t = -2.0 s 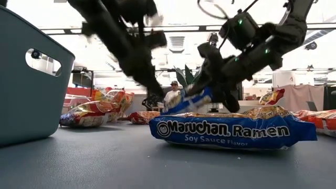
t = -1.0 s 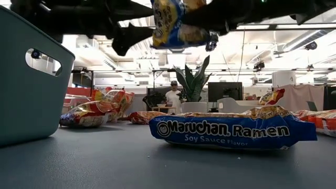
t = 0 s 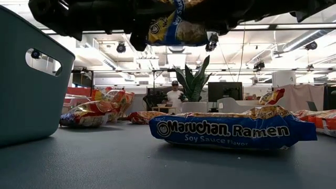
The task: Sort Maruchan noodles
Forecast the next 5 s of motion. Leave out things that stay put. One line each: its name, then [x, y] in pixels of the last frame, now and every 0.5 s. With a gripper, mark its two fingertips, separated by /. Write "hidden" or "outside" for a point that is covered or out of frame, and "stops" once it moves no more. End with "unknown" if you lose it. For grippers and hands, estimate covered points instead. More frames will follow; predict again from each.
blue soy sauce ramen packet: [178, 19] [124, 17] [69, 15] [15, 13] hidden hidden hidden hidden hidden hidden hidden
robot's left gripper: [173, 13]/[172, 8] outside outside outside outside outside outside outside outside [13, 68]/[13, 68] [11, 88]/[11, 88]
robot's right gripper: [183, 17]/[184, 22] [197, 11]/[197, 19] [198, 15]/[198, 22] [199, 19]/[199, 26] stops

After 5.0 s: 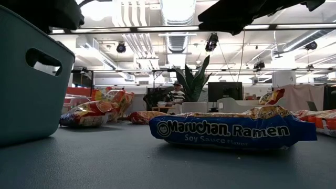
red ramen packet: [90, 114] [90, 114] [90, 114] [90, 114] [90, 114] [90, 114] [92, 114] [122, 114] [163, 113] [173, 114] [175, 114]
robot's left gripper: [11, 88]/[11, 88] [55, 28]/[55, 28] [117, 10]/[117, 10] [110, 21]/[110, 21] [97, 30]/[97, 30] [96, 34]/[96, 34] [96, 32]/[96, 32] [98, 29]/[98, 29] [115, 22]/[115, 22] [130, 33]/[130, 33] [155, 68]/[155, 68]
robot's right gripper: [199, 19]/[199, 27] [198, 19]/[200, 29] [204, 7]/[207, 26] [167, 58]/[177, 66] [133, 79]/[145, 88] [114, 97]/[125, 107] [111, 103]/[118, 109] [138, 103]/[138, 103] [191, 103]/[191, 103] [204, 102]/[209, 104] [212, 80]/[219, 85]

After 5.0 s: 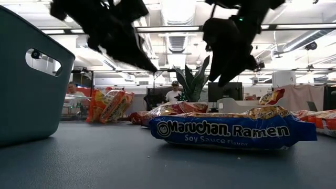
red ramen packet: [175, 114] [175, 114] [175, 114] [175, 113] [179, 110] [195, 97] [211, 85] [228, 83] [245, 85] [251, 90] [254, 97]
robot's left gripper: [155, 68]/[155, 68] [156, 108]/[156, 108] [156, 119]/[156, 119] [156, 119]/[156, 119] [154, 116]/[154, 116] [144, 70]/[144, 70] [137, 47]/[137, 47] [135, 51]/[135, 51] stops
robot's right gripper: [212, 80]/[219, 85] [200, 83]/[209, 94] [184, 97]/[196, 113] [167, 105]/[177, 120] [169, 106]/[174, 115] [176, 96]/[181, 104] [199, 82]/[204, 88] [242, 60]/[248, 60] [244, 80]/[250, 79] [247, 98]/[253, 97] [246, 92]/[252, 92]

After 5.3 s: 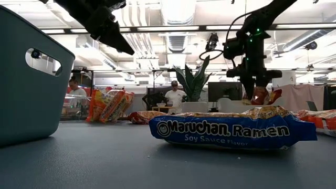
blue soy sauce ramen packet: [232, 129] [232, 129] [232, 129] [232, 129] [232, 129] [232, 129] [232, 129] [232, 129] [230, 128] [206, 124] [191, 121]
robot's left gripper: [133, 53]/[133, 53] [133, 53]/[133, 53] [133, 53]/[133, 53] [132, 54]/[132, 54] [132, 54]/[132, 54] [133, 53]/[133, 53] [141, 41]/[141, 41] [140, 20]/[140, 20] outside outside [163, 44]/[163, 44]
robot's right gripper: [250, 97]/[257, 97] [247, 95]/[256, 94] [247, 88]/[253, 87] [246, 94]/[246, 94] [251, 89]/[251, 89] [231, 63]/[231, 63] [220, 52]/[220, 52] [203, 52]/[203, 52] [220, 112]/[220, 112] [194, 101]/[194, 101] [221, 80]/[221, 80]

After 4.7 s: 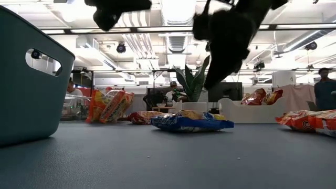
blue soy sauce ramen packet: [191, 121] [191, 121] [191, 121] [190, 122] [188, 122] [186, 119] [182, 115] [177, 111] [173, 105] [169, 100] [169, 98]
robot's left gripper: [149, 4]/[149, 4] [171, 69]/[171, 69] [172, 107]/[172, 107] [164, 115]/[164, 115] [162, 118]/[162, 118] [162, 119]/[162, 119] [163, 118]/[163, 118] [166, 87]/[166, 87] [149, 82]/[151, 78] [155, 84]/[157, 74] [156, 85]/[157, 81]
robot's right gripper: [207, 89]/[207, 89] [219, 85]/[219, 85] [215, 97]/[217, 100] [203, 102]/[212, 114] [187, 107]/[197, 125] [187, 105]/[193, 118] [188, 108]/[192, 115] [187, 105]/[189, 112] [181, 93]/[181, 94] [177, 87]/[178, 87] [177, 87]/[178, 86]

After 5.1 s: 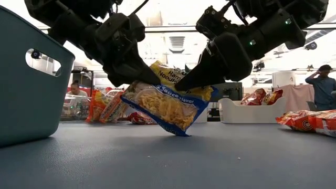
blue soy sauce ramen packet: [169, 98] [169, 97] [165, 78] [157, 47] [149, 16] hidden [13, 12] hidden hidden hidden hidden
robot's left gripper: [156, 84]/[157, 81] [157, 82]/[158, 80] [157, 82]/[158, 79] [160, 46]/[160, 42] [140, 2]/outside outside outside outside outside outside outside
robot's right gripper: [177, 87]/[178, 86] [178, 83]/[179, 83] [173, 77]/[175, 78] [185, 19]/[185, 29] outside/[200, 6] outside/[200, 12] outside/[199, 10] [202, 2]/[201, 14] stops

